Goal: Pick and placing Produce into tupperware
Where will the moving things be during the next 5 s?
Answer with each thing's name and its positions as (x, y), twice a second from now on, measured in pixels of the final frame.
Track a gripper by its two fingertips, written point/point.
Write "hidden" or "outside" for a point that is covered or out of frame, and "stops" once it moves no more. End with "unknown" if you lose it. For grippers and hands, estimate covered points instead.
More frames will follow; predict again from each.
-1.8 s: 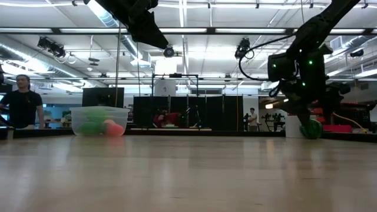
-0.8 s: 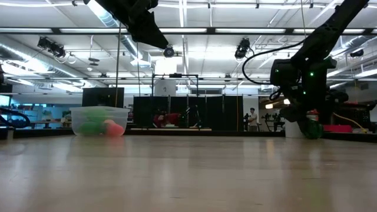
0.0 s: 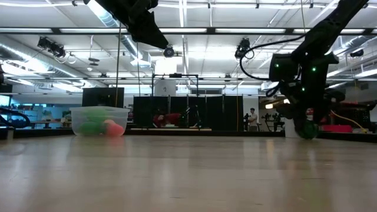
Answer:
toy watermelon: (307, 129) (291, 127) (262, 102) (232, 76) (228, 69) (227, 69) (216, 57) (206, 48) (189, 75) (164, 124) (155, 127)
robot's left gripper: (165, 48)/(167, 45) (165, 48)/(167, 45) (165, 48)/(167, 45) (165, 48)/(167, 45) (167, 45)/(169, 42) (168, 44)/(168, 43) (172, 38)/(169, 32) (179, 28)/(177, 22) (187, 40)/(182, 39) (173, 61)/(170, 60) (155, 86)/(159, 86)
robot's right gripper: (300, 131)/(315, 126) (287, 129)/(301, 125) (252, 106)/(264, 107) (229, 75)/(237, 77) (228, 67)/(232, 68) (227, 67)/(232, 68) (219, 56)/(221, 58) (210, 41)/(210, 44) (210, 41)/(210, 43) (211, 47)/(211, 47) (217, 61)/(217, 61)

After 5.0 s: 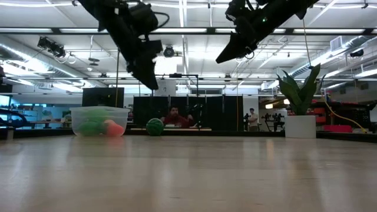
toy watermelon: (155, 127) (154, 127) (145, 127) (145, 127) (146, 127) (148, 127) (149, 127) (154, 127) (160, 127) (158, 127) (156, 127)
robot's left gripper: (154, 88)/(157, 88) (150, 96)/(155, 96) (149, 94)/(154, 95) (146, 96)/(151, 97) (143, 102)/(148, 103) (143, 114)/(150, 115) (143, 119)/(150, 120) (146, 126)/(152, 126) (156, 122)/(162, 124) (161, 125)/(168, 127) (157, 128)/(163, 129)
robot's right gripper: (217, 62)/(217, 62) (219, 70)/(219, 70) (222, 87)/(222, 88) (223, 77)/(223, 77) stops

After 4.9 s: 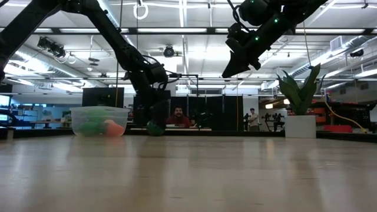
toy watermelon: (156, 127) (155, 127) (152, 112) (139, 78) (112, 88) (104, 98) (104, 105) (103, 109) (103, 114) stops
robot's left gripper: (158, 128)/(165, 129) (156, 129)/(163, 130) (156, 116)/(163, 116) (143, 81)/(151, 79) (113, 86)/(120, 86) (108, 103)/(115, 104) (109, 103)/(116, 105) (108, 103)/(116, 105) (107, 102)/(116, 104) (123, 89)/(123, 89) (129, 54)/(129, 54)

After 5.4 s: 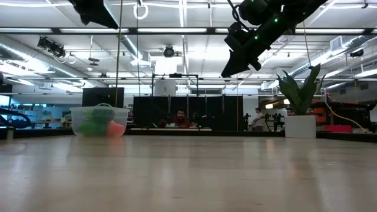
robot's left gripper: (118, 30)/(118, 30) (114, 16)/(114, 16) (108, 21)/(107, 20) (100, 32)/(100, 32) (96, 34)/(96, 34) (97, 49)/(96, 49) (97, 57)/(96, 56) (96, 60)/(95, 59) stops
robot's right gripper: (222, 76)/(223, 77) (215, 63)/(215, 63) outside outside outside outside (303, 21)/(302, 21) (299, 32)/(299, 33) stops

